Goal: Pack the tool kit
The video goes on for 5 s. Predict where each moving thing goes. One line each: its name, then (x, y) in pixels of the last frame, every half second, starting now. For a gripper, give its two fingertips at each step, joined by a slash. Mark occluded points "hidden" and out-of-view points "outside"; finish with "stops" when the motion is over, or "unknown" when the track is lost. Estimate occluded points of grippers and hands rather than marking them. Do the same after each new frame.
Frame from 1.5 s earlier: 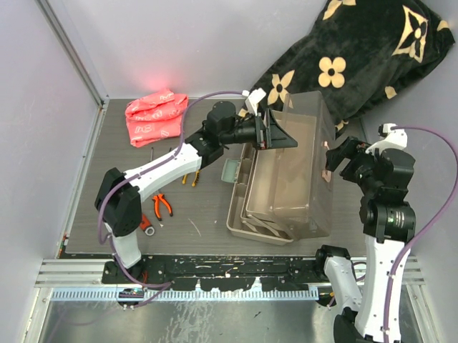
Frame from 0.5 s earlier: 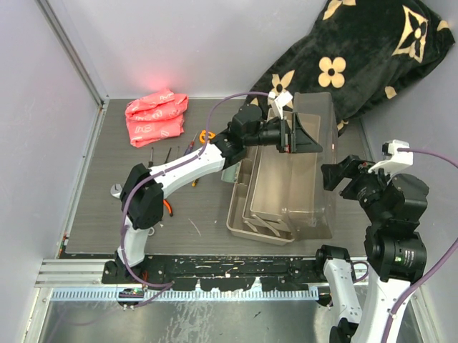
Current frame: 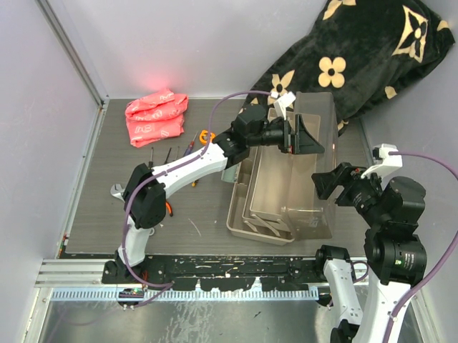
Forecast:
beige cantilever toolbox: (283, 170) (289, 172) (294, 174) (298, 176) (311, 181) (335, 183) stops
robot's left gripper: (313, 148)/(325, 150) (314, 149)/(327, 151) (314, 148)/(326, 152) (288, 129)/(301, 133) (263, 124)/(281, 131) (268, 134)/(287, 144) (273, 158)/(293, 176) (290, 164)/(310, 187) (306, 175)/(326, 197) (307, 181)/(325, 199) (312, 182)/(313, 182)
robot's right gripper: (315, 172)/(339, 174) (315, 177)/(337, 180) (329, 179)/(352, 186) (332, 181)/(354, 189) (331, 186)/(353, 194) (330, 188)/(352, 195) (324, 187)/(347, 194) (340, 183)/(366, 194) (346, 183)/(371, 196) (346, 188)/(372, 202) (346, 192)/(371, 205)

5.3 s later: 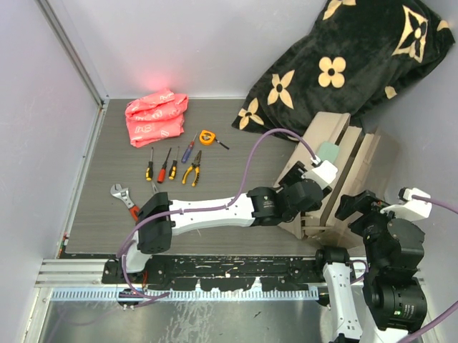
beige cantilever toolbox: (335, 181) (332, 179) (331, 178) (320, 176) (308, 175) (301, 174) (298, 174) (298, 174) (297, 174) (295, 174) (290, 174)
robot's left gripper: (296, 176)/(312, 190) (296, 178)/(297, 179) (286, 173)/(287, 174) (256, 172)/(257, 172) (236, 179)/(237, 180) (222, 180)/(224, 180) (210, 169)/(227, 173) (207, 168)/(222, 173) (210, 179)/(223, 184) (214, 193)/(225, 197) (217, 196)/(218, 197)
robot's right gripper: (345, 194)/(371, 207) (345, 197)/(371, 210) (345, 199)/(371, 212) (342, 200)/(367, 213) (336, 200)/(360, 211) (323, 183)/(347, 193) (317, 166)/(340, 174) (307, 152)/(328, 159) (308, 152)/(311, 153) (308, 151)/(311, 152) (300, 152)/(303, 152)

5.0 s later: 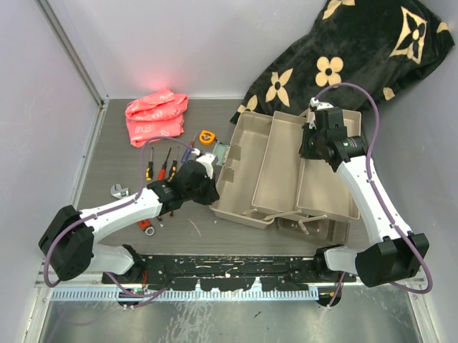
robot's left gripper: (217, 196)/(218, 197) (214, 206)/(215, 207) (216, 214)/(218, 214) (219, 224)/(221, 226) (220, 219)/(229, 234) (213, 180)/(227, 196) (144, 163)/(168, 163) (132, 191)/(153, 180) (122, 194)/(141, 180) (122, 206)/(141, 193) (123, 211)/(138, 199)
robot's right gripper: (300, 152)/(303, 152) (294, 155)/(297, 155) (295, 155)/(298, 155) (296, 157)/(298, 156) (281, 153)/(298, 151) (283, 147)/(302, 145) (289, 136)/(313, 132) (275, 136)/(297, 131) (280, 129)/(305, 127) (282, 121)/(308, 119) (282, 122)/(308, 120)

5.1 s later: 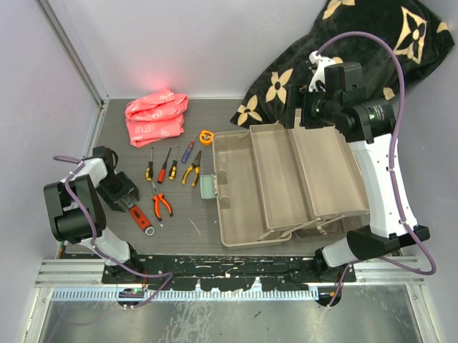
red-handled adjustable wrench: (132, 209) (133, 209) (136, 195) (192, 144) (234, 161) (243, 180) (250, 196) stops
robot's left gripper: (124, 210)/(137, 200) (130, 207)/(132, 205) (131, 189)/(135, 187) (190, 134)/(194, 133) (235, 154)/(239, 153) (240, 178)/(245, 177) (248, 188)/(252, 187) (246, 186)/(255, 184) (240, 169)/(250, 166) (169, 162)/(180, 157) (150, 204)/(158, 200)
robot's right gripper: (281, 120)/(306, 118) (280, 122)/(306, 120) (279, 124)/(308, 122) (277, 123)/(305, 120) (281, 129)/(309, 128) (284, 134)/(313, 133) (288, 140)/(317, 139) (290, 141)/(320, 140) (289, 140)/(319, 140) (287, 131)/(316, 131) (284, 131)/(313, 131)

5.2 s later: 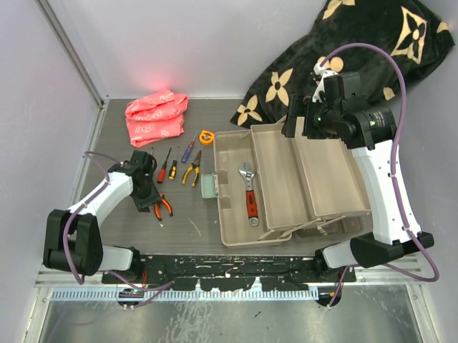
orange-handled pliers: (161, 202) (162, 199) (171, 161) (215, 147) (272, 148) (278, 154) (281, 157) stops
robot's left gripper: (149, 210)/(158, 206) (156, 208)/(158, 207) (158, 170)/(159, 170) (239, 144)/(240, 144) (268, 153)/(269, 153) (270, 161)/(272, 161) (267, 156)/(280, 159) (184, 117)/(197, 118) (183, 165)/(194, 168) (182, 165)/(192, 168) (189, 170)/(190, 170)
robot's right gripper: (283, 131)/(313, 131) (285, 132)/(314, 133) (285, 131)/(315, 132) (285, 126)/(314, 127) (294, 126)/(325, 128) (295, 126)/(326, 128) (296, 128)/(327, 130) (295, 128)/(326, 131) (289, 128)/(319, 130) (292, 129)/(322, 132) (293, 128)/(323, 131)

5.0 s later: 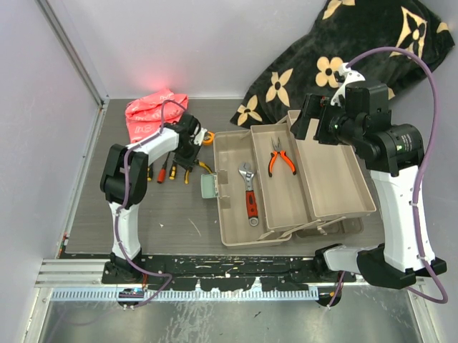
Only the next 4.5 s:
yellow-handled pliers: (196, 165) (189, 150) (220, 137) (270, 168) (286, 197) (289, 194) stops
robot's left gripper: (189, 170)/(190, 170) (172, 150)/(173, 151) (223, 138)/(224, 138) (266, 176)/(267, 177) (276, 199)/(277, 199) (277, 191)/(284, 195) (252, 153)/(266, 161) (149, 130)/(162, 131) (142, 155)/(154, 155) (146, 165)/(157, 166)
robot's right gripper: (293, 128)/(323, 131) (295, 131)/(326, 133) (289, 125)/(319, 127) (297, 128)/(328, 131) (301, 132)/(332, 135) (304, 134)/(336, 138) (300, 132)/(331, 135) (289, 128)/(319, 130) stops

